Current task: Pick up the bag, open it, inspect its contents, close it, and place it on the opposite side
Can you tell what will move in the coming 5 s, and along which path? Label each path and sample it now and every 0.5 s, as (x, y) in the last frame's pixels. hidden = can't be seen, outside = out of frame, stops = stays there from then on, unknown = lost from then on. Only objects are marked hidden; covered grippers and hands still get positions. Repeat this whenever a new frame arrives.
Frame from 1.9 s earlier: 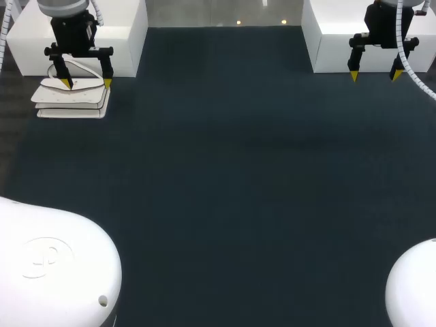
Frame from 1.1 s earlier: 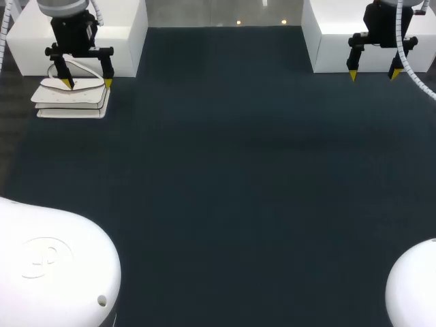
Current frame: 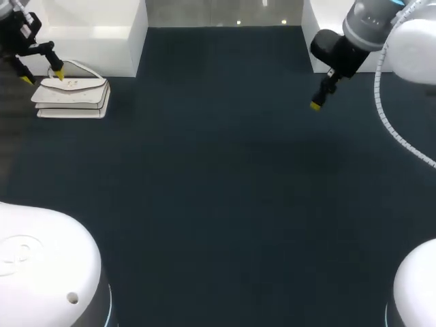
white handbag: (72, 95) (72, 95) (72, 95) (72, 95) (72, 95) (72, 95) (72, 95) (72, 95) (77, 97) (87, 101) (99, 107)
robot's left gripper: (45, 76) (37, 74) (33, 71) (32, 71) (25, 74) (29, 84) (34, 88) (36, 89) (40, 90) (61, 95) (68, 96)
robot's right gripper: (324, 92) (302, 107) (290, 109) (288, 103) (279, 112) stops

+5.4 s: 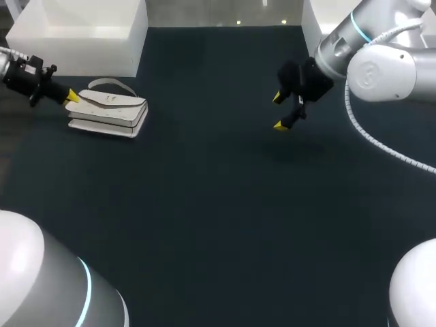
white handbag: (108, 111) (136, 117) (148, 128) (149, 130) (149, 130) (158, 132) (169, 133) (178, 135) (178, 135) (178, 135) (195, 131)
robot's left gripper: (74, 100) (104, 104) (113, 122) (108, 119) (113, 122) (117, 125) (137, 131) (142, 132) (139, 130) (144, 129) (161, 128)

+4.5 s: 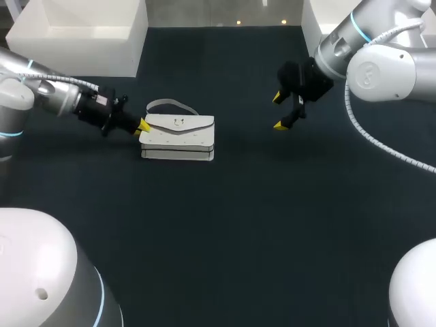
white handbag: (178, 135) (195, 131) (210, 129) (217, 126) stops
robot's left gripper: (144, 129) (161, 128) (179, 124) (185, 121) (186, 118) (173, 110) (160, 96) (155, 87) (158, 82) (160, 75) (170, 71)
robot's right gripper: (279, 112) (279, 112) (279, 112) (279, 112) (279, 112) (276, 106) (266, 97) (261, 98) (258, 102) (254, 95) (244, 114)

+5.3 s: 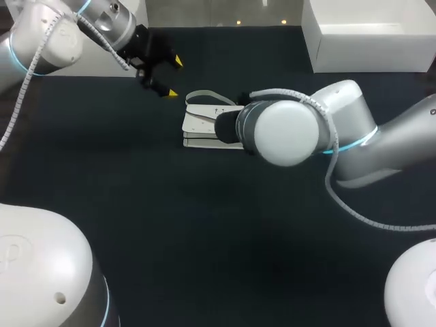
robot's left gripper: (175, 78) (180, 77) (186, 88) (187, 90) (188, 92) (191, 97) (192, 99) (195, 102) (199, 110) (201, 115) (203, 115)
robot's right gripper: (244, 119) (242, 123) (241, 126) (241, 129) (241, 130) (239, 130) (236, 131) stops

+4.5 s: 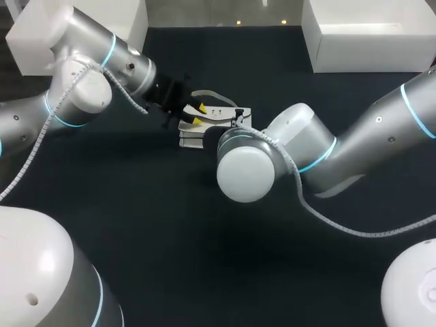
robot's left gripper: (201, 115) (203, 115) (206, 113) (204, 95) (202, 91) (199, 87) (202, 96) (204, 98) (206, 96) stops

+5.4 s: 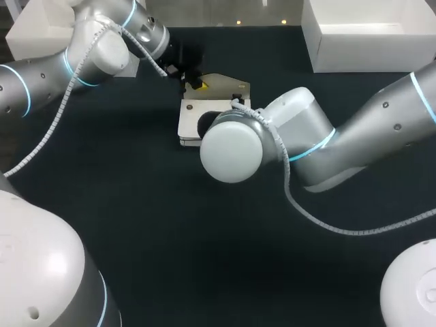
white handbag: (215, 112) (210, 102) (208, 99) (208, 102) (209, 99) (210, 95) (211, 93) (213, 94) stops
robot's left gripper: (204, 84) (199, 70) (196, 67) (196, 68) (196, 65) (197, 61) (198, 58) (198, 62) (197, 66) (199, 67) (200, 67)
robot's right gripper: (236, 120) (242, 97) (237, 83) (236, 80) (231, 78) (231, 84) (230, 96) (231, 97) (232, 101) stops

